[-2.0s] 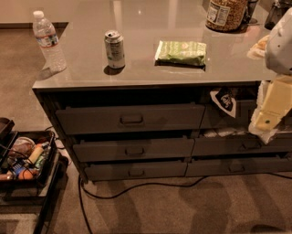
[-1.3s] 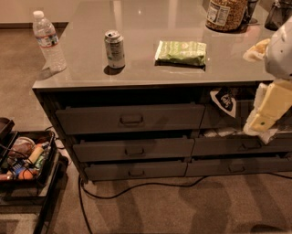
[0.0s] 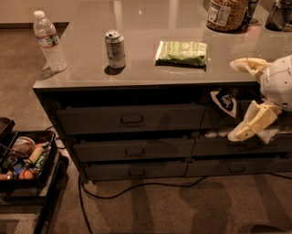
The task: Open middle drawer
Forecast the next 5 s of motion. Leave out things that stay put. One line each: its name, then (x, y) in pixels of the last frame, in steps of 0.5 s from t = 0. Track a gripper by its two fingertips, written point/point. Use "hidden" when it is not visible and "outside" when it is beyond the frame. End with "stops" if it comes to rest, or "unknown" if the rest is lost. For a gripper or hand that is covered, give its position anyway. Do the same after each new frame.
robot gripper: (231, 64)/(230, 138) (208, 84)/(214, 150) (196, 97)/(203, 160) (189, 107)/(194, 167) (185, 111)/(188, 170) (182, 113)/(184, 170) (175, 122)/(175, 175) (171, 128)/(168, 178) (169, 130)/(167, 178) (167, 132)/(165, 178) (163, 135)/(162, 179)

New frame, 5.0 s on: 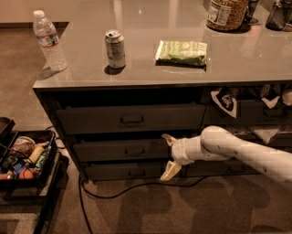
robot gripper: (163, 135)/(162, 179) (160, 140)/(159, 182) (159, 140)/(157, 182) (158, 139)/(155, 181) (160, 138)/(156, 179) (161, 135)/(157, 175) (160, 132)/(156, 171) (158, 133)/(154, 171) (160, 132)/(154, 168) stops

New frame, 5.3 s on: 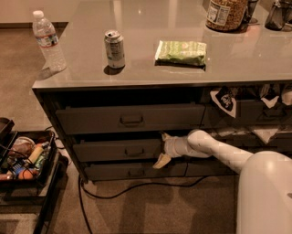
dark gray drawer: (134, 149) (134, 149) (134, 149) (134, 150) (133, 151) (133, 151) (133, 152) (134, 153) (134, 154) (134, 156) (134, 159)
robot gripper: (161, 132)/(154, 167) (159, 135)/(153, 159) (157, 136)/(153, 153) (157, 137)/(154, 149) (157, 138)/(154, 150) (156, 139)/(154, 151) (156, 141)/(154, 152) (156, 144)/(154, 153) (156, 147)/(155, 154) (154, 150)/(154, 157) (154, 155)/(155, 160)

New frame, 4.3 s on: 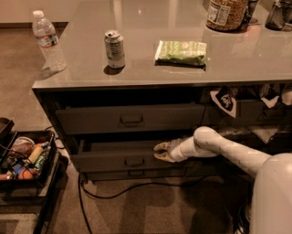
dark gray drawer: (134, 155) (134, 158) (134, 160) (134, 163) (134, 165) stops
robot gripper: (154, 149)/(154, 155) (154, 154)/(155, 159) (154, 158)/(156, 164) (154, 161)/(156, 170) (154, 160)/(156, 178) (156, 147)/(163, 187) (159, 143)/(167, 186) (162, 139)/(170, 185) (160, 144)/(166, 180) (160, 155)/(162, 168) (156, 160)/(157, 164)

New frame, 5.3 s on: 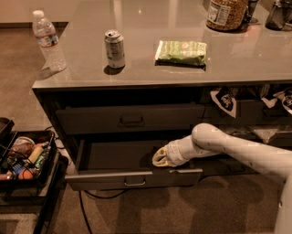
dark gray drawer: (134, 165) (134, 165) (134, 165) (134, 165) (134, 165) (134, 165) (134, 170) (134, 180) (134, 180) (134, 187) (134, 189)
robot gripper: (153, 161)/(154, 164) (151, 162)/(152, 164) (151, 161)/(152, 164) (150, 161)/(151, 163) (149, 159)/(150, 162) (149, 163)/(150, 165) (149, 172)/(150, 175) (150, 185)/(152, 187) (150, 189)/(151, 192) (148, 204)/(150, 208) (147, 209)/(149, 214)

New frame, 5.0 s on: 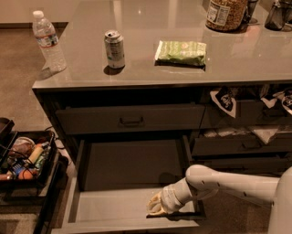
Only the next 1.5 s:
robot gripper: (147, 209)/(149, 214) (149, 198)/(151, 203) (157, 183)/(159, 186) (171, 175)/(173, 178)

